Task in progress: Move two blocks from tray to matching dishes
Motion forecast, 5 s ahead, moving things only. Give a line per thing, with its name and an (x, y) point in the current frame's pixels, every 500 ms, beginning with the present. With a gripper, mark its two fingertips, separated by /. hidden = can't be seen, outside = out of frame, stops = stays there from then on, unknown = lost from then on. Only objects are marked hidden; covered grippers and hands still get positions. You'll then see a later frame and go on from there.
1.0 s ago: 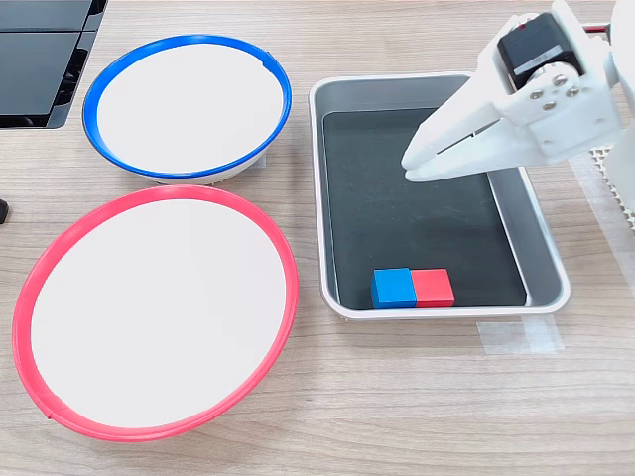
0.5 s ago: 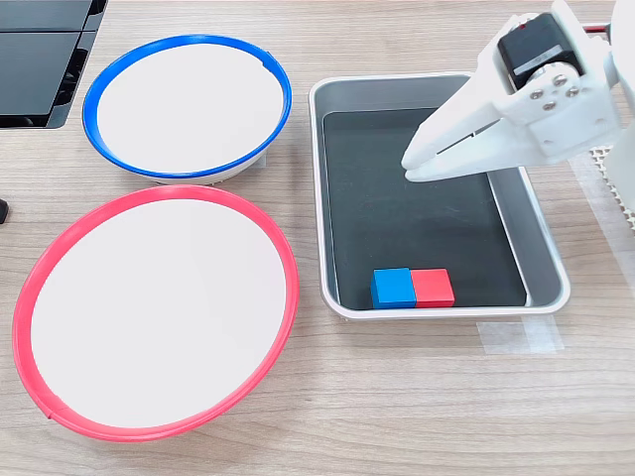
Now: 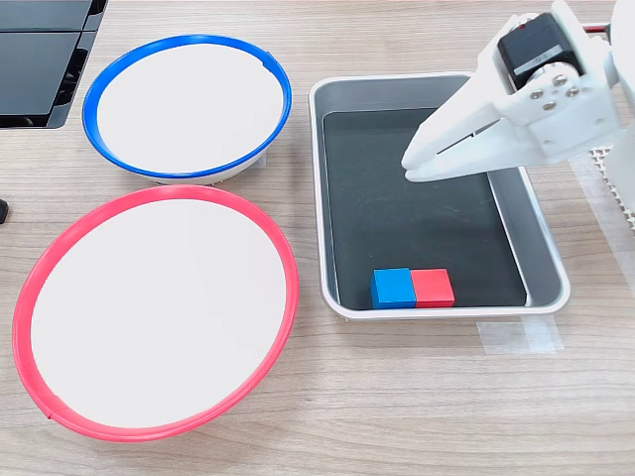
blue block: (393, 290) (393, 290) (393, 290) (390, 290) (375, 290) (367, 288) (359, 285) (357, 277) (356, 268) (348, 238) (308, 131)
red block: (432, 290) (432, 290) (432, 290) (428, 290) (413, 289) (405, 289) (397, 289) (399, 288) (405, 287) stops
gripper: (378, 178)/(378, 178) (405, 212)/(405, 212) (483, 241)/(483, 241) (462, 273)/(462, 273) (435, 287)/(435, 287) (375, 203)/(375, 203) (358, 257)/(349, 270) (364, 264)/(357, 285) (374, 261)/(370, 282) (364, 253)/(363, 261) (374, 147)/(371, 150)

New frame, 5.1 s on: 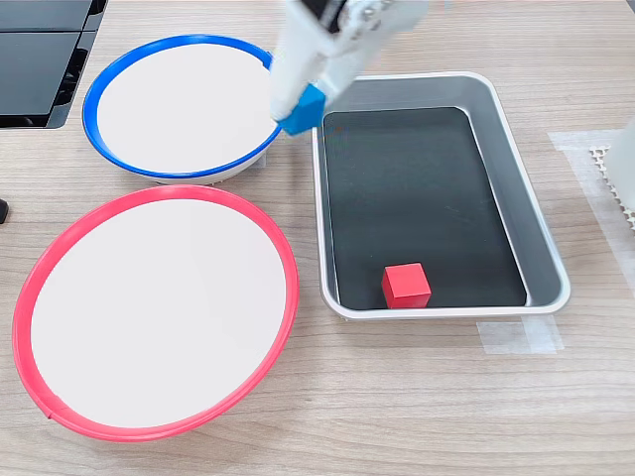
blue block: (300, 110) (252, 119) (205, 127) (167, 134) (167, 134) (167, 134) hidden (167, 134) stops
red block: (406, 287) (406, 287) (406, 287) (406, 287) (408, 286) (370, 282) (183, 284) (175, 301) stops
gripper: (323, 124)/(318, 125) (220, 104)/(186, 98) (347, 172)/(346, 172) (459, 251)/(415, 247) (444, 275)/(403, 277) (430, 251)/(425, 252) (194, 301)/(187, 300) (234, 205)/(232, 205) (337, 153)/(337, 153) (376, 172)/(376, 172) (378, 173)/(378, 173)

